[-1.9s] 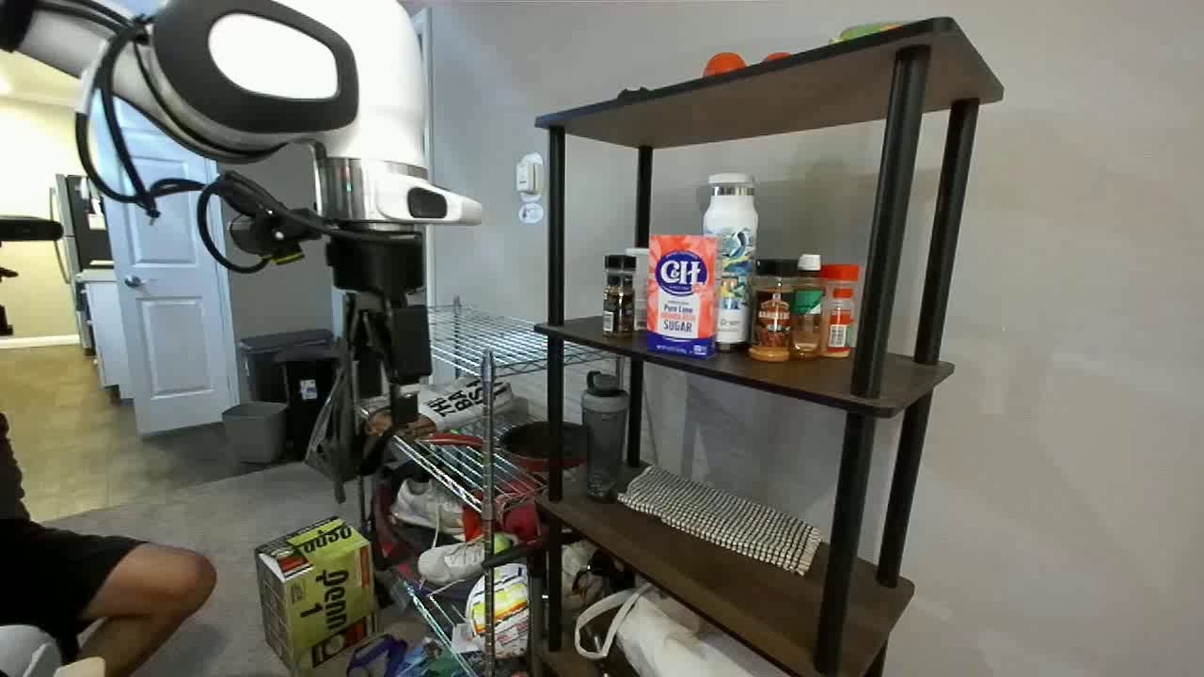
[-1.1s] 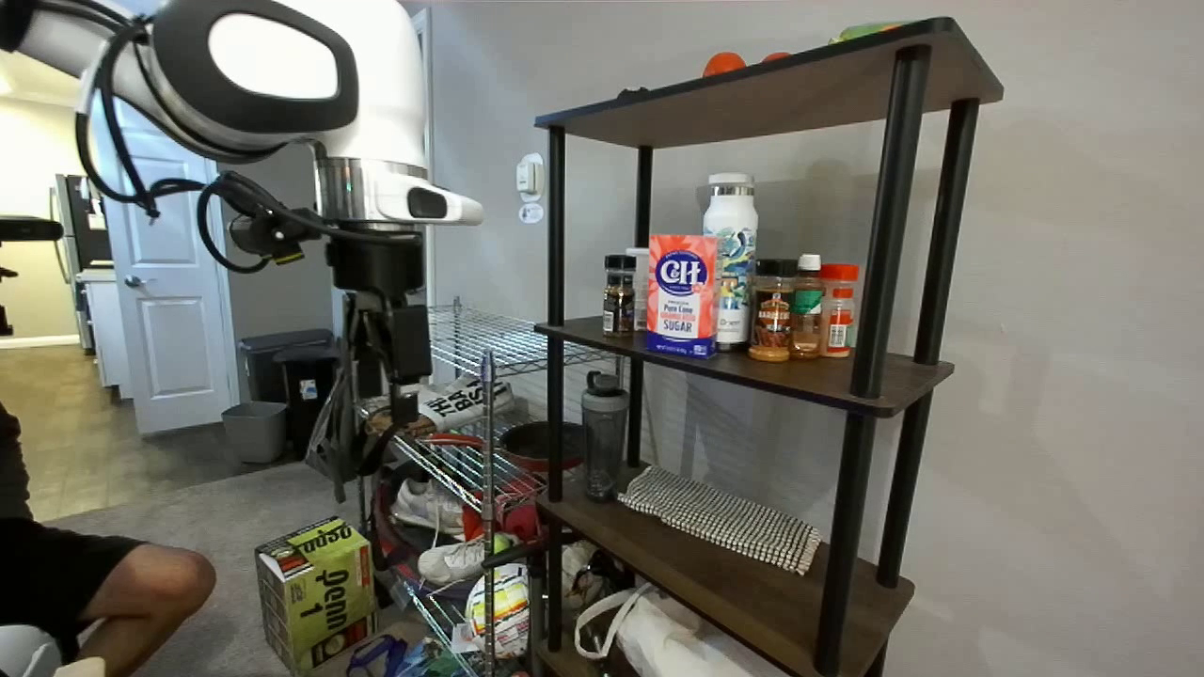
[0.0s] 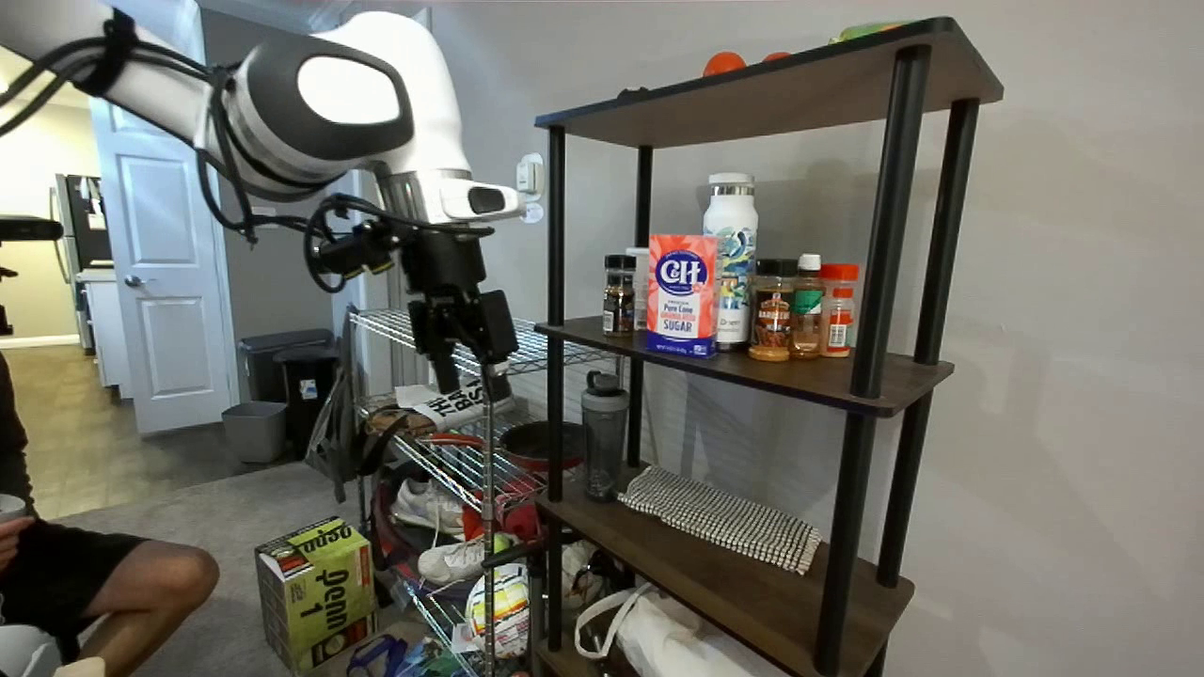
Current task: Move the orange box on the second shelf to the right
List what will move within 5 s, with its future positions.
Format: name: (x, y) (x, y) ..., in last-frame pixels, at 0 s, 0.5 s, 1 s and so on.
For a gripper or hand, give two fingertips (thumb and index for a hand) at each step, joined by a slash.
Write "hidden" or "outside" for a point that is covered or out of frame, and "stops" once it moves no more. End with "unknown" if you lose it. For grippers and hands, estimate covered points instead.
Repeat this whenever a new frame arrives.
human hand: (2, 512)/(32, 521) (2, 512)/(27, 527) (6, 519)/(39, 536) outside (4, 491)/(25, 504) (30, 480)/(61, 493) (31, 472)/(69, 485) (41, 472)/(76, 486) (47, 471)/(80, 487) (32, 468)/(61, 486) (6, 467)/(24, 484)
gripper: (497, 400)/(453, 393) (585, 358)/(540, 367) (607, 350)/(574, 356) (610, 349)/(578, 355) (605, 331)/(588, 326) (612, 298)/(602, 286) (623, 327)/(612, 316) (648, 303)/(639, 293) (681, 273)/(673, 262) stops

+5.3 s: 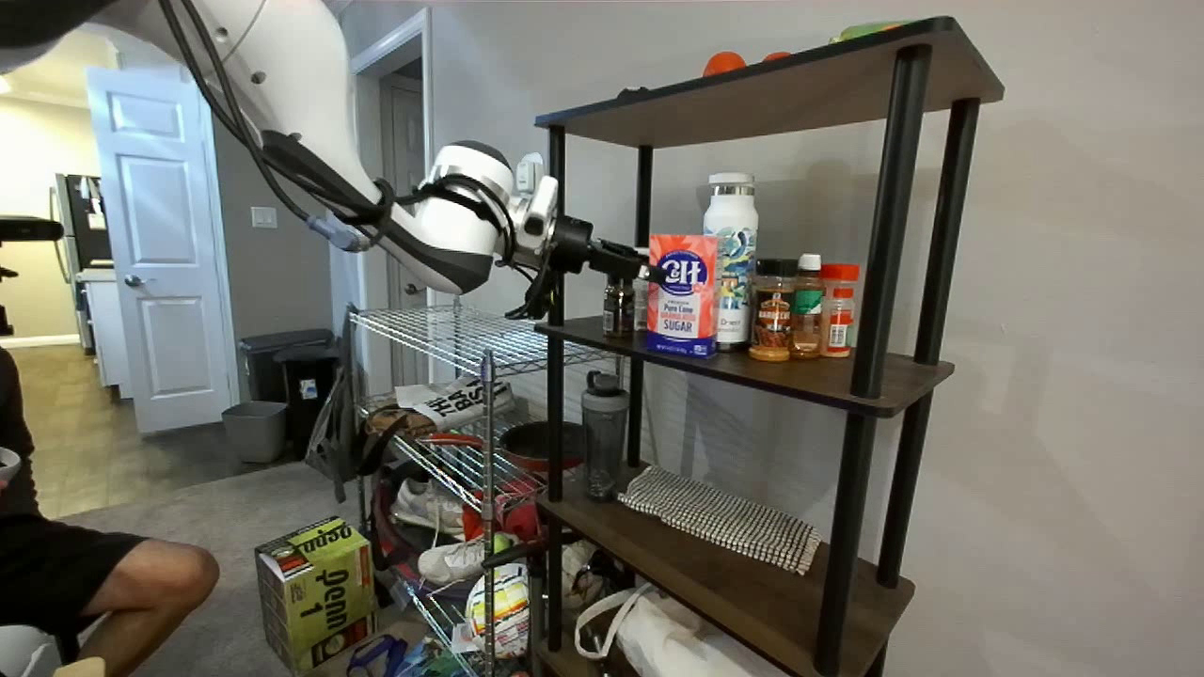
orange C&H sugar box: (681, 295) (681, 295) (681, 295) (681, 295) (684, 295) (693, 295) (700, 282) (694, 255) (668, 275) (662, 299) (686, 291)
human hand: (0, 468)/(8, 483) (3, 470)/(21, 483) (17, 464)/(51, 480) (40, 468)/(75, 484) (55, 470)/(90, 487) outside outside outside outside outside outside
gripper: (666, 276)/(661, 265) (656, 282)/(653, 275) (644, 289)/(640, 278) (653, 291)/(648, 280) (671, 297)/(666, 286) (685, 293)/(682, 287) (694, 286)/(695, 281) (677, 245)/(688, 242) (651, 270)/(661, 265) (650, 313)/(648, 309) (689, 307)/(679, 306)

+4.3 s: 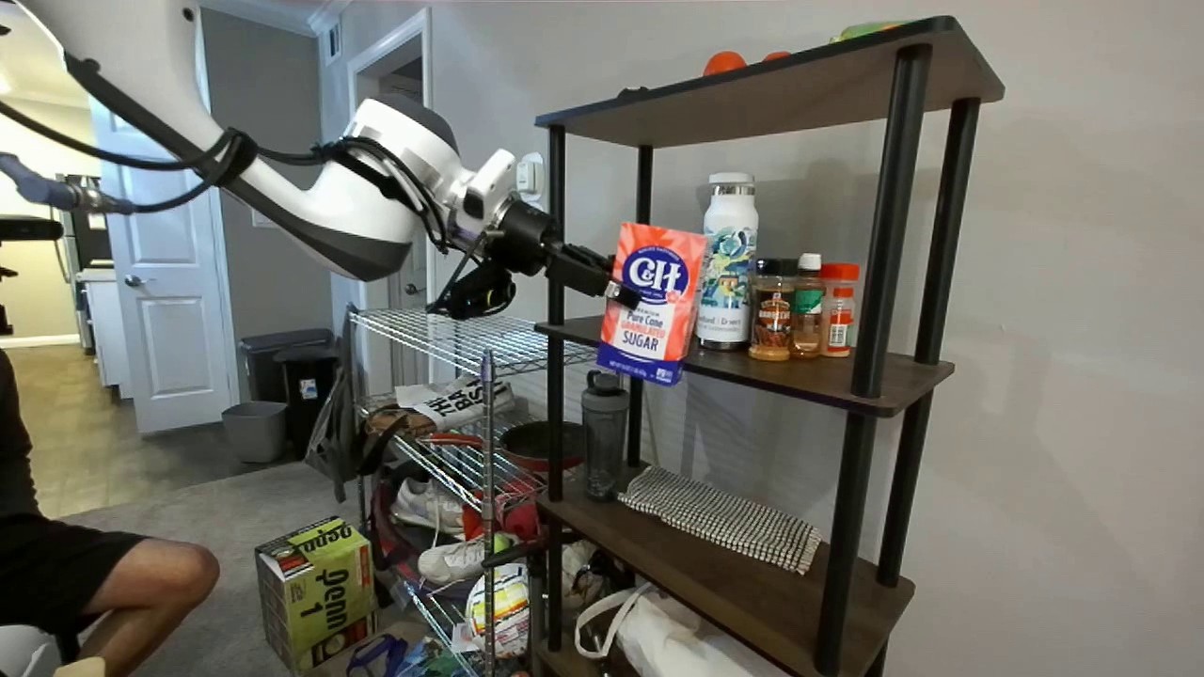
orange C&H sugar box: (651, 303) (675, 294) (698, 286) (722, 279) (751, 293) (771, 288) (799, 299) (826, 310) (820, 307) stops
human hand: outside outside outside outside (0, 545)/(24, 560) (13, 550)/(38, 569) (14, 567)/(39, 587) (15, 584)/(39, 604) (17, 581)/(40, 603) (15, 581)/(43, 602) outside
gripper: (640, 300)/(644, 294) (674, 317)/(666, 316) (691, 280)/(679, 281) (712, 278)/(699, 277) (742, 294)/(729, 289) (761, 287)/(746, 284) (795, 299)/(779, 296) (824, 309)/(808, 303) (811, 306)/(794, 298) (809, 307)/(787, 296) (795, 316)/(762, 297)

